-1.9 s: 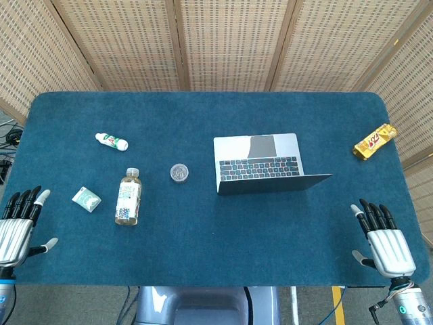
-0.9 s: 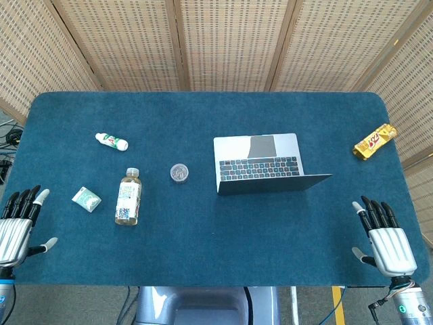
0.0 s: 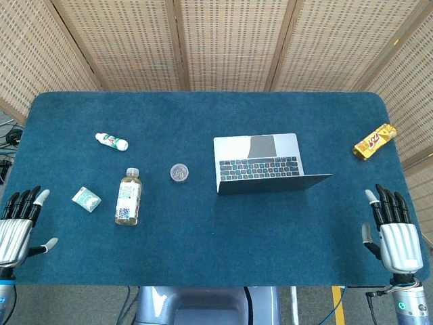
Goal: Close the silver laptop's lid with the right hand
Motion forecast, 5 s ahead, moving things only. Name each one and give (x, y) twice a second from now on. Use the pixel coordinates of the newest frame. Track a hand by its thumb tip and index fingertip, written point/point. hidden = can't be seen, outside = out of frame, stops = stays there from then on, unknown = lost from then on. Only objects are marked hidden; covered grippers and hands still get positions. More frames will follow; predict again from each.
left robot hand: (56, 239)/(48, 191) (58, 240)/(50, 192) (58, 240)/(51, 192) (58, 239)/(51, 191) (58, 239)/(50, 191) (59, 239)/(52, 191) (60, 240)/(53, 192) (60, 240)/(54, 192) stops
right robot hand: (365, 225)/(367, 191) (348, 220)/(354, 184) (319, 213)/(321, 177) (294, 205)/(293, 168) (279, 196)/(275, 158) (277, 189)/(273, 153) (275, 184)/(271, 149) (272, 181)/(266, 147) (269, 177)/(262, 143) (266, 171)/(258, 139) (264, 166)/(254, 135)

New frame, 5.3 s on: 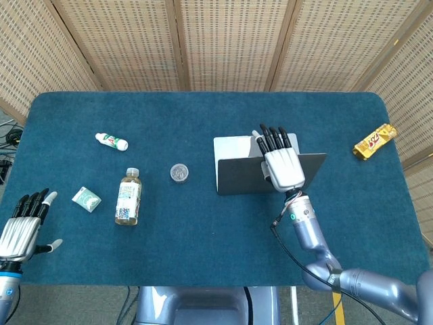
right robot hand: (263, 163)/(254, 131) (262, 159)/(252, 128) (260, 156)/(250, 126) (259, 154)/(249, 125) (260, 153)/(250, 121) (261, 151)/(252, 116) (261, 147)/(252, 113) (260, 145)/(250, 112) (259, 144)/(250, 111) stops

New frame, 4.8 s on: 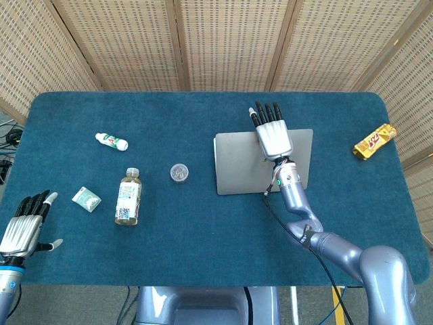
right robot hand: (260, 142)/(250, 108) (261, 141)/(251, 107) (261, 140)/(251, 107) (260, 141)/(251, 109) (261, 142)/(251, 110) (261, 142)/(252, 110) (261, 143)/(252, 112) (261, 143)/(252, 113) (261, 144)/(253, 115) (263, 145)/(255, 117) (267, 146)/(260, 119)

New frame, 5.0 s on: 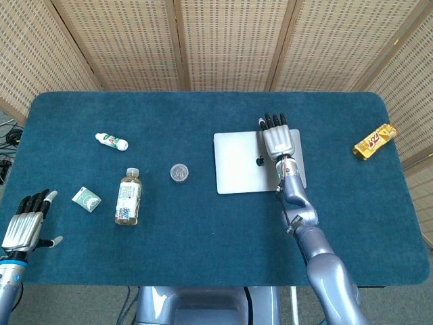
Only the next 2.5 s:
right robot hand: (267, 146)/(260, 119) (266, 147)/(259, 122) (271, 143)/(265, 115) (291, 136)/(286, 97) (312, 178)/(316, 132) (344, 228)/(352, 182)

